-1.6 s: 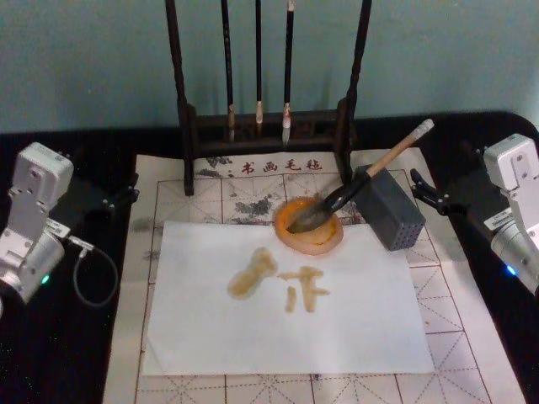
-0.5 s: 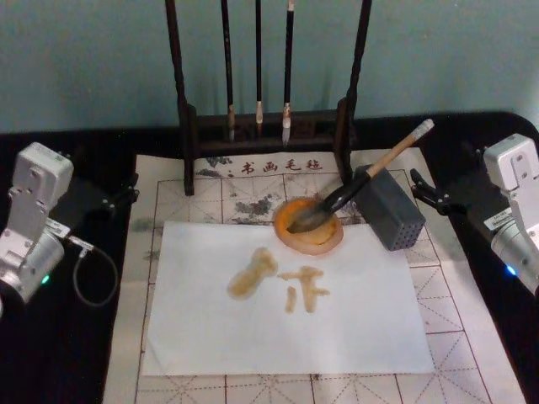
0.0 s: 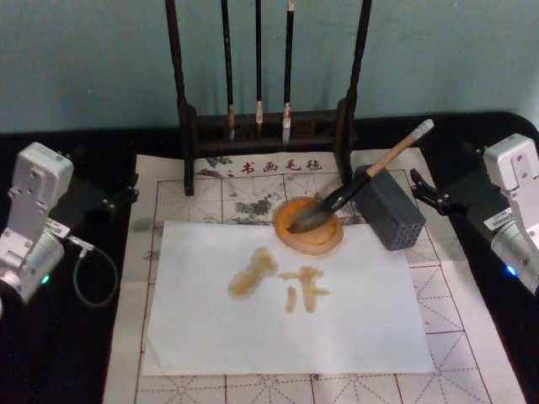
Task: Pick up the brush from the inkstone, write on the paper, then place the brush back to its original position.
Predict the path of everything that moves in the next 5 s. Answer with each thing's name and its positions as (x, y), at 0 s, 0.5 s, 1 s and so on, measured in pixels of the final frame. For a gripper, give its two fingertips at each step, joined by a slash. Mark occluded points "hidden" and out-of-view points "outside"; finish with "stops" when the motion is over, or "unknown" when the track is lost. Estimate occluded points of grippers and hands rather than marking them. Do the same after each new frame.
robot's right gripper: (415, 171)/(464, 144) (415, 171)/(464, 144) (415, 171)/(464, 144) (415, 171)/(463, 144) (415, 169)/(463, 147) (414, 164)/(456, 160) (410, 149)/(444, 162) (402, 137)/(431, 160) (392, 130)/(420, 156) (384, 126)/(411, 153) (384, 125)/(411, 151)

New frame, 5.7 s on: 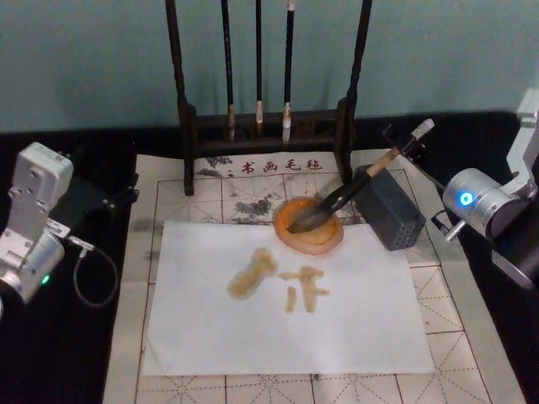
large calligraphy brush with wooden handle: (359, 179) (359, 179) (359, 179) (361, 174) (368, 155) (365, 134) (352, 131) (340, 153) (331, 185) (321, 218) (308, 233)
robot's right gripper: (385, 126)/(408, 148) (391, 132)/(402, 143) (395, 136)/(400, 141) (395, 132)/(401, 137) (396, 101)/(403, 105) (384, 72)/(393, 71) (359, 74)/(368, 70) (340, 106)/(348, 98) (329, 152)/(336, 141) (320, 183)/(326, 171) (305, 196)/(310, 184)

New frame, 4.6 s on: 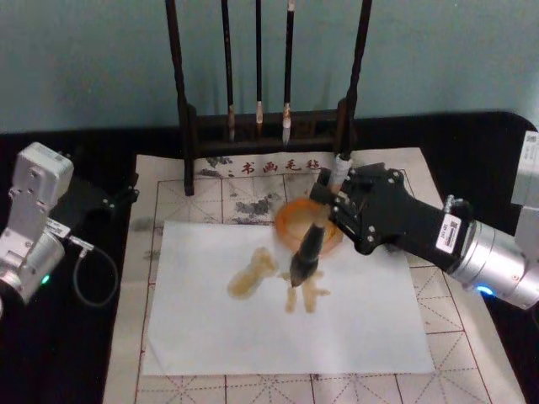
large calligraphy brush with wooden handle: (319, 225) (306, 235) (296, 246) (296, 257) (299, 257) (310, 252) (322, 251) (334, 250) (346, 251) (357, 252) (365, 244)
robot's right gripper: (317, 186)/(323, 174) (301, 198)/(307, 186) (290, 212)/(295, 199) (289, 222)/(295, 209) (293, 221)/(298, 209) (305, 217)/(310, 205) (318, 215)/(324, 203) (332, 214)/(338, 202) (343, 215)/(349, 204) (355, 218)/(362, 207) (363, 215)/(370, 203)

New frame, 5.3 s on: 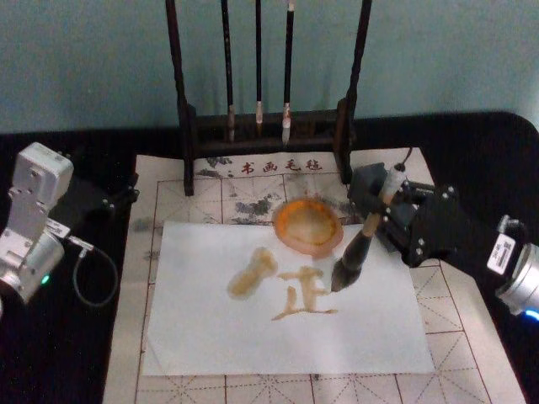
large calligraphy brush with wooden handle: (367, 231) (369, 187) (366, 170) (363, 153) (361, 147) (360, 160) (359, 167) (358, 171) stops
robot's right gripper: (367, 197)/(374, 186) (374, 144)/(382, 134) (378, 102)/(386, 98) (385, 82)/(392, 83) (388, 93)/(394, 97) (392, 108)/(397, 113) (391, 118)/(396, 123) (389, 122)/(394, 127) (389, 126)/(394, 132) stops

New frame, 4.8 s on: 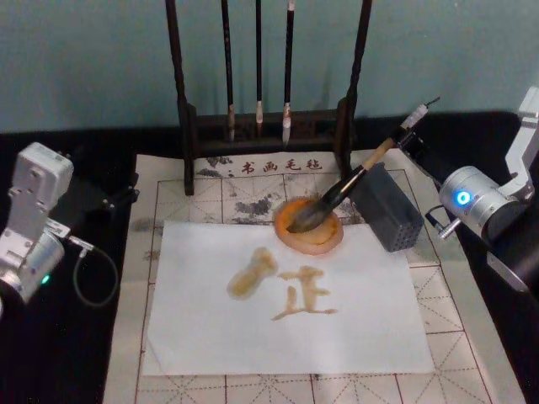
robot's right gripper: (390, 126)/(396, 132) (390, 125)/(396, 132) (383, 119)/(400, 137) (380, 115)/(405, 142) (380, 115)/(405, 142) (394, 133)/(419, 160) (401, 144)/(433, 162) (386, 169)/(431, 164) (380, 179)/(426, 165) stops

